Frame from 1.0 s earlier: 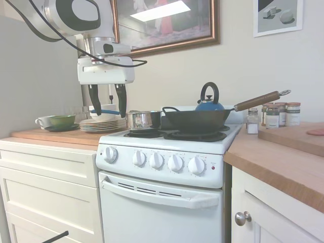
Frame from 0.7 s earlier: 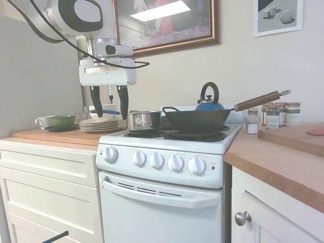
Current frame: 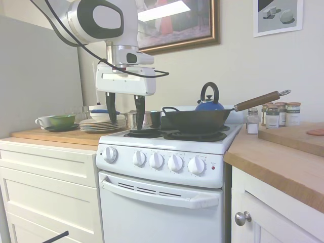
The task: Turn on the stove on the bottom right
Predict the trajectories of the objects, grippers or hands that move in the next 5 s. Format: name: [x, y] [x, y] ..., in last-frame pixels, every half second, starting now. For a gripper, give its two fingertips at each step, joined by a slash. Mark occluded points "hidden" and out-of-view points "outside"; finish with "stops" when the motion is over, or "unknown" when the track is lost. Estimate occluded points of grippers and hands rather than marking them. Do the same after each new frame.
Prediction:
gripper: [138, 125]/[118, 120] [151, 130]/[131, 124] [159, 135]/[140, 131] [166, 144]/[155, 142] [171, 147]/[170, 147] [187, 151]/[187, 151] [200, 155]/[200, 155] [204, 162]/[204, 162] [199, 161]/[199, 161] [198, 158]/[198, 158] [195, 156]/[195, 156]

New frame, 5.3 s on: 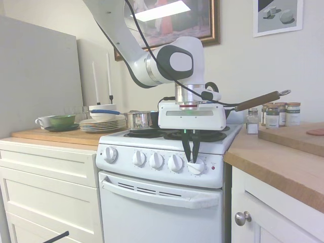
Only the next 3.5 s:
gripper: [191, 158]/[191, 158] [185, 163]/[185, 163] [186, 171]/[186, 171] [187, 171]/[187, 171] [179, 162]/[179, 162] [163, 145]/[163, 145] [158, 141]/[153, 141] [163, 140]/[148, 137]

